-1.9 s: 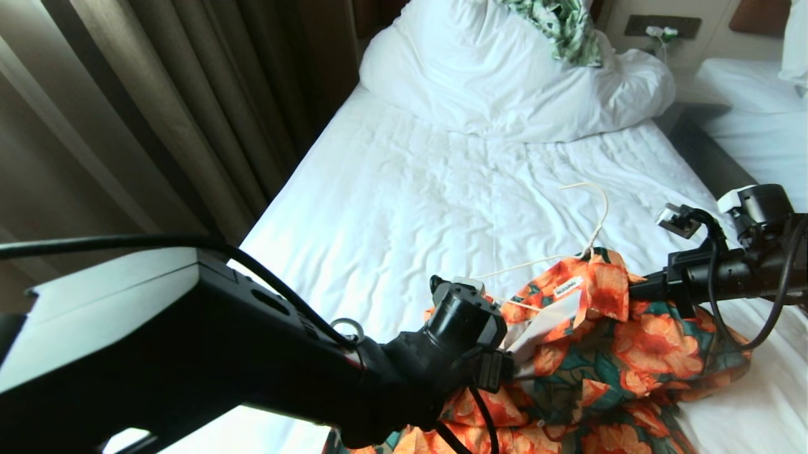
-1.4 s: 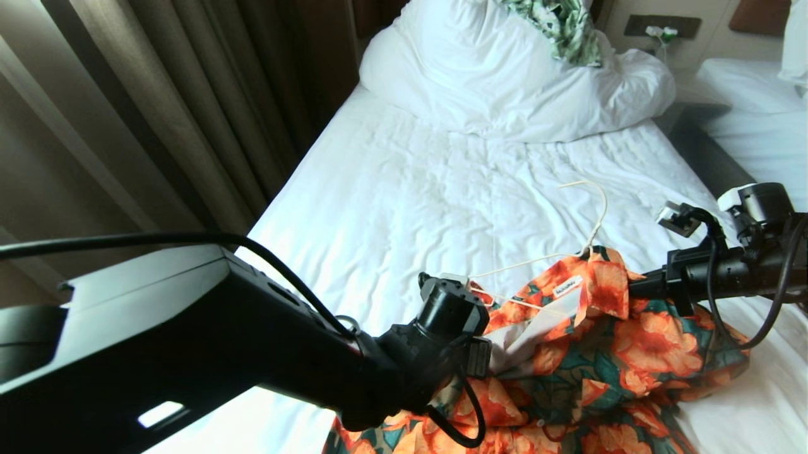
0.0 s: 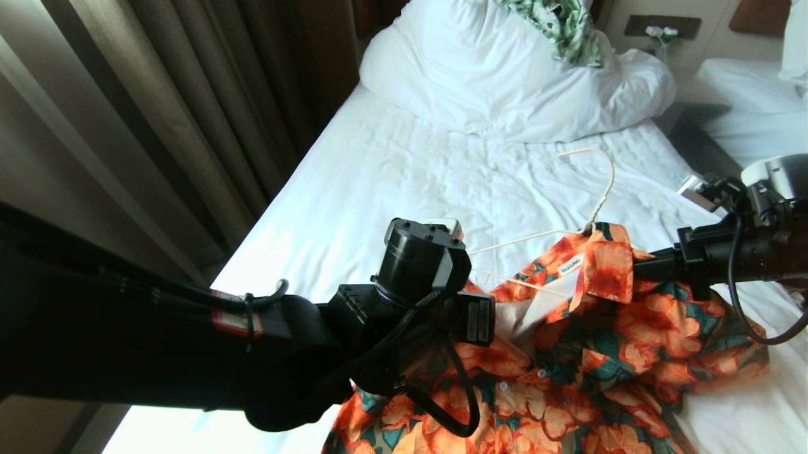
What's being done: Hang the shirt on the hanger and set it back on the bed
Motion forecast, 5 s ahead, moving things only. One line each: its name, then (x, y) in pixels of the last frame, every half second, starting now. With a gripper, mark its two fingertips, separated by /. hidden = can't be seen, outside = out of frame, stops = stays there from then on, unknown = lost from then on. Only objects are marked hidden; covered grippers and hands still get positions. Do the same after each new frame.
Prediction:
orange floral shirt: (555, 357) (573, 351) (576, 358) (572, 370) (569, 383) stops
white wire hanger: (586, 260) (591, 235) (595, 246) (598, 275) (601, 304) stops
robot's left gripper: (471, 298)/(472, 298) (479, 324)/(480, 324) (468, 360)/(469, 361) (492, 396)/(494, 397) (501, 399)/(502, 400) (536, 363)/(538, 363) (519, 378)/(570, 403) (513, 365)/(580, 393) (502, 363)/(571, 392) (501, 373)/(575, 407) (506, 370)/(580, 404)
robot's right gripper: (604, 265)/(604, 263) (613, 243)/(612, 241) (607, 240)/(607, 238) (602, 300)/(602, 298) (619, 319)/(620, 318) (617, 316)/(618, 314) stops

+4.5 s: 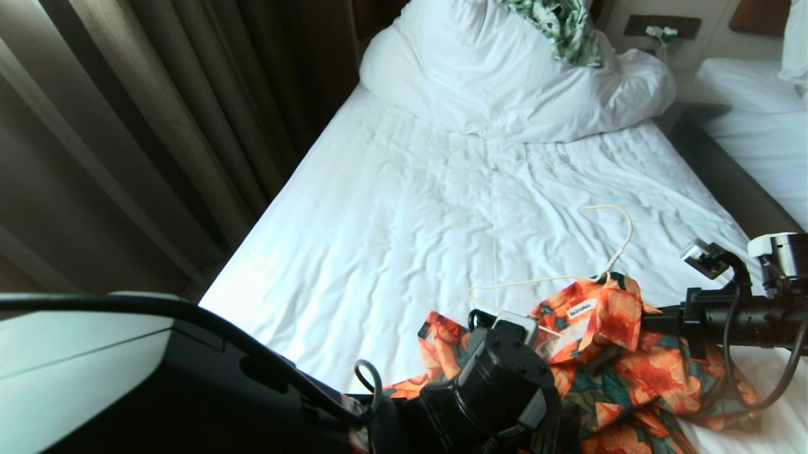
orange floral shirt: (568, 385) (568, 385) (569, 383) (569, 383) (569, 383) (580, 375) (583, 370) (582, 368) (577, 363) (568, 351) (563, 342)
white wire hanger: (597, 305) (597, 304) (601, 301) (602, 300) (603, 300) (616, 285) (619, 280) (621, 285) (626, 291) (629, 289) (615, 256)
robot's left gripper: (501, 374)/(575, 408) (506, 370)/(581, 404) (514, 365)/(587, 396) (513, 363)/(583, 392) (539, 370)/(552, 375) (537, 362)/(539, 362) (485, 350)/(486, 351) (452, 319)/(453, 319) (430, 281)/(431, 281) (420, 238)/(421, 239) (462, 209)/(463, 209)
robot's right gripper: (615, 314)/(616, 313) (616, 314)/(616, 312) (618, 311)/(618, 309) (619, 310)/(620, 308) (620, 310)/(621, 308) (628, 295)/(629, 294) (638, 281)/(637, 279) (648, 300)/(647, 298) (656, 309)/(655, 306) (664, 309)/(663, 306) (644, 280)/(642, 277)

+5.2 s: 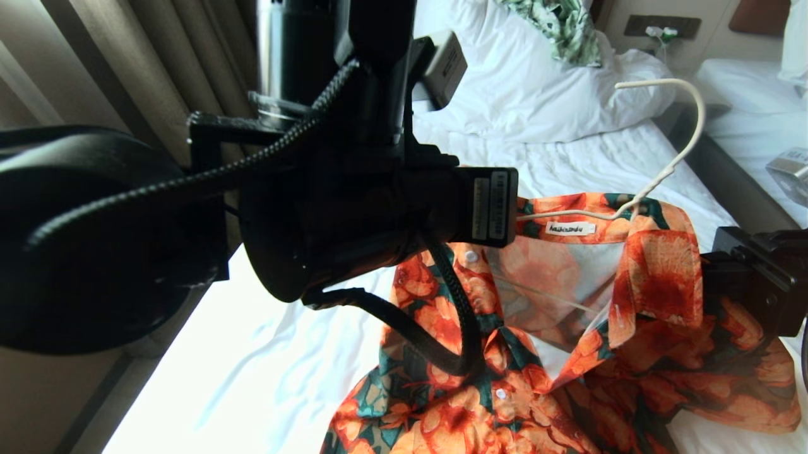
orange floral shirt: (561, 338) (561, 333) (564, 328) (567, 328) (568, 328) (568, 328) (568, 328) (566, 326) (557, 323) (545, 320) (535, 318)
white wire hanger: (609, 242) (603, 235) (603, 240) (607, 250) (609, 260) (609, 264) (611, 262) (610, 259) (591, 252) (564, 240) (540, 230)
robot's left gripper: (489, 192)/(490, 192) (555, 200)/(557, 200) (665, 258)/(667, 259) (717, 300)/(720, 301) (707, 310)/(714, 313) (661, 311)/(763, 354) (618, 366)/(752, 453) (555, 371)/(631, 426) (398, 305)/(399, 306) (398, 242)/(400, 242) (492, 209)/(546, 220)
robot's right gripper: (634, 268)/(632, 265) (636, 261)/(634, 259) (643, 269)/(641, 266) (643, 286)/(640, 283) (635, 297)/(632, 294) (636, 296)/(633, 292) (641, 292)/(638, 289) (643, 290)/(640, 287) (631, 291)/(627, 288) (593, 266)/(591, 264) (573, 246)/(570, 244)

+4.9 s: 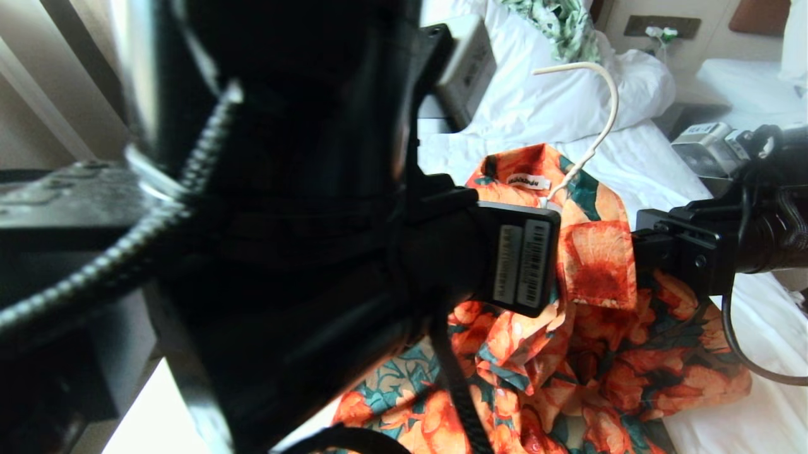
orange floral shirt: (535, 318) (535, 318) (535, 318) (539, 318) (541, 318) (545, 318) (550, 320) (554, 322) (539, 327) (539, 321) (526, 319)
white wire hanger: (540, 230) (542, 231) (543, 232) (550, 233) (555, 233) (562, 232) (572, 229) (580, 226) (566, 228) (567, 220) (546, 210)
robot's left gripper: (485, 211)/(528, 220) (511, 197)/(605, 218) (505, 175)/(616, 203) (514, 164)/(631, 194) (539, 161)/(615, 180) (575, 163)/(577, 163) (581, 154)/(583, 154) (564, 158)/(566, 158) (541, 145)/(543, 145) (537, 139)/(539, 139) (508, 132)/(510, 132)
robot's right gripper: (573, 249)/(571, 247) (575, 247)/(572, 245) (573, 258)/(571, 257) (576, 262)/(574, 260) (581, 264)/(578, 261) (582, 261)/(580, 259) (593, 268)/(573, 252) (648, 251)/(610, 224) (697, 270)/(649, 226) (752, 261)/(702, 222) (757, 214)/(756, 213)

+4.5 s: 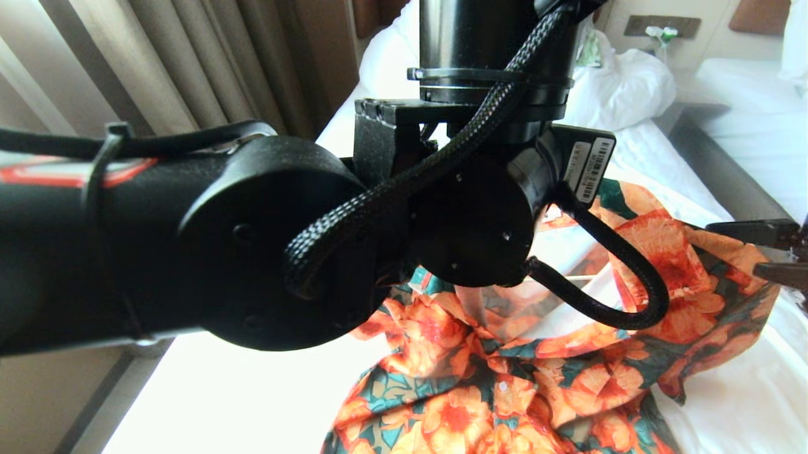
orange floral shirt: (540, 322) (527, 319) (513, 317) (502, 311) (497, 287) (492, 277) (487, 276) stops
white wire hanger: (568, 221) (548, 210) (528, 200) (511, 185) (508, 154) (505, 142) (500, 143) stops
robot's left gripper: (537, 138)/(539, 139) (512, 133)/(513, 133) (493, 121)/(495, 121) (478, 96)/(480, 96) (465, 50)/(467, 50) (457, 22)/(459, 23) (470, 43)/(471, 43) stops
robot's right gripper: (745, 262)/(696, 222) (757, 216)/(756, 215) (759, 206)/(758, 205) (762, 199)/(761, 199) (767, 190)/(766, 189) (757, 184)/(756, 184) (772, 154)/(770, 155) (757, 184)/(738, 180) (714, 239)/(697, 211) (655, 258)/(644, 229) (657, 247)/(656, 246)

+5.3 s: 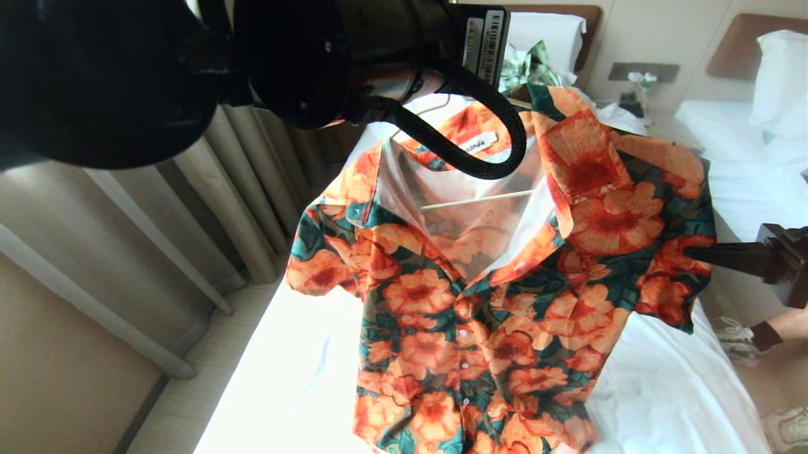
orange floral shirt: (490, 274) (488, 274) (485, 277) (483, 282) (480, 288) (480, 289) (479, 289) (475, 287) (476, 285) (482, 285) (484, 285)
white wire hanger: (499, 140) (494, 137) (492, 143) (492, 153) (492, 163) (492, 164) (490, 164) (485, 158) stops
robot's left gripper: (462, 47)/(464, 47) (455, 49)/(457, 49) (449, 49)/(451, 49) (452, 51)/(453, 52) (473, 82)/(475, 82) (481, 93)/(483, 93) (471, 86)/(473, 86) (466, 82)/(468, 82) (464, 76)/(465, 76) (459, 76)/(461, 76) (456, 74)/(457, 74)
robot's right gripper: (675, 246)/(675, 245) (696, 256)/(696, 255) (710, 258)/(710, 258) (717, 263)/(714, 253) (772, 215)/(761, 210) (756, 176)/(756, 176) (722, 232)/(719, 220) (654, 263)/(653, 236) (625, 263)/(626, 247) (649, 258)/(649, 258) (667, 263)/(667, 263)

